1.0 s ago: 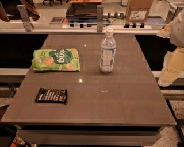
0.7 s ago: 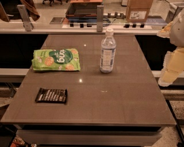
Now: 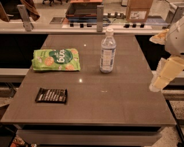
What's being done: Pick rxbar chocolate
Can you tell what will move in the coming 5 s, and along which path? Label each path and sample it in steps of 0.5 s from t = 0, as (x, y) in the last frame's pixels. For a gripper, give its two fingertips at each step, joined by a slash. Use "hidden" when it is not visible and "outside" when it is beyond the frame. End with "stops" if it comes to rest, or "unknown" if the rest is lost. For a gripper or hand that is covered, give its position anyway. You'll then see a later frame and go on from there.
robot gripper: (150, 40)/(152, 89) (139, 47)/(138, 96) (124, 54)/(122, 102) (112, 59)/(108, 106) (101, 62)/(97, 110) (100, 61)/(96, 108) (97, 61)/(91, 106) (92, 62)/(85, 105) (83, 63)/(76, 108) (76, 69)/(69, 113) (70, 73)/(62, 117)

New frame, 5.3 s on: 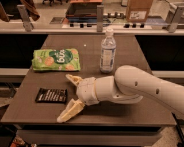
black chocolate RXBAR: (52, 96) (52, 96) (52, 96) (51, 96) (50, 98) (49, 103) (48, 104) (48, 104) (48, 104) (50, 99) (54, 86)
robot gripper: (67, 76)/(58, 120) (63, 77)/(52, 122) (61, 79)/(47, 123) (56, 84)/(46, 121) (52, 89)/(44, 116) (49, 95)/(44, 112) (49, 96)/(44, 110) (49, 95)/(44, 110) (49, 95)/(44, 109) (50, 91)/(46, 105) (54, 78)/(51, 92)

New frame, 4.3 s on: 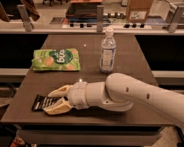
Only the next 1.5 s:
black chocolate RXBAR: (48, 104) (53, 91) (57, 78) (60, 69)
robot gripper: (49, 95)/(44, 109) (53, 82)/(49, 97) (57, 69)/(54, 84) (60, 61)/(57, 76)

